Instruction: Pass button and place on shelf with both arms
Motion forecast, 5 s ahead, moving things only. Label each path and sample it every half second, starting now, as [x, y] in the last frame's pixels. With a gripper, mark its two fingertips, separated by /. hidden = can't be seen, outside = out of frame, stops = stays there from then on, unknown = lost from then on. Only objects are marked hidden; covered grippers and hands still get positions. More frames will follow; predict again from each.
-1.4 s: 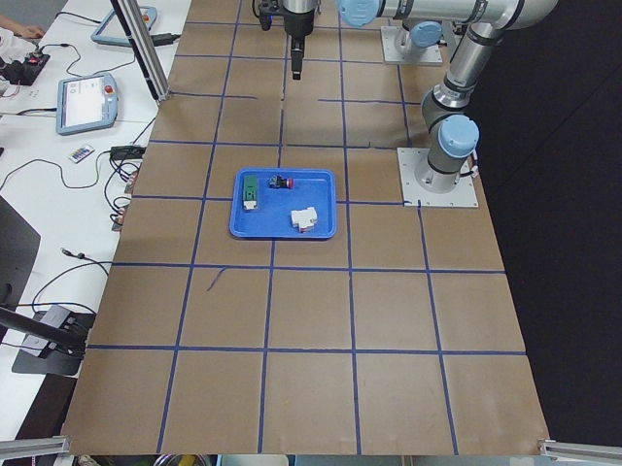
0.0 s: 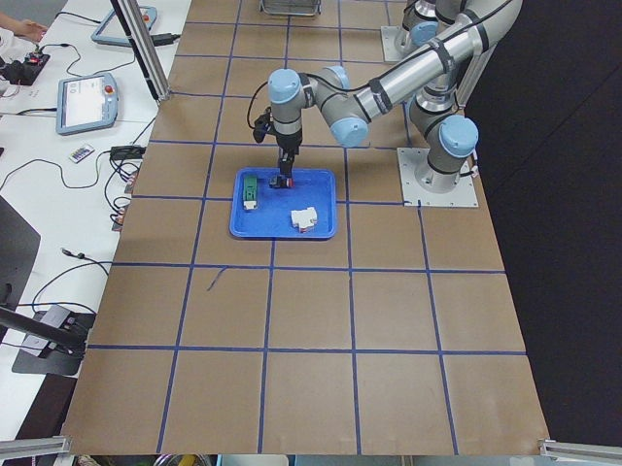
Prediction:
red-capped black push button: [281, 182] [281, 182] [281, 182] [281, 182] [281, 182] [285, 143] [292, 85] [299, 44] [305, 6] stops
left gripper: [285, 182]/[286, 171] [284, 188]/[285, 177] [283, 194]/[284, 182] [282, 197]/[283, 186] [283, 191]/[284, 183] [288, 150]/[289, 143] [295, 93]/[296, 85] [303, 49]/[303, 42] [310, 8]/[310, 2] stops

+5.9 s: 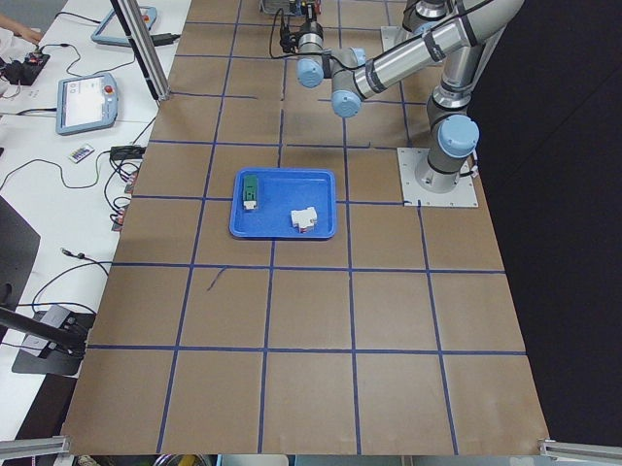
left gripper: [310, 12]/[310, 6] [310, 14]/[310, 4] [309, 16]/[309, 3] [305, 19]/[305, 6] [301, 23]/[301, 9] [293, 57]/[294, 46] [286, 94]/[287, 87] [289, 84]/[289, 78] [291, 75]/[292, 70] stops

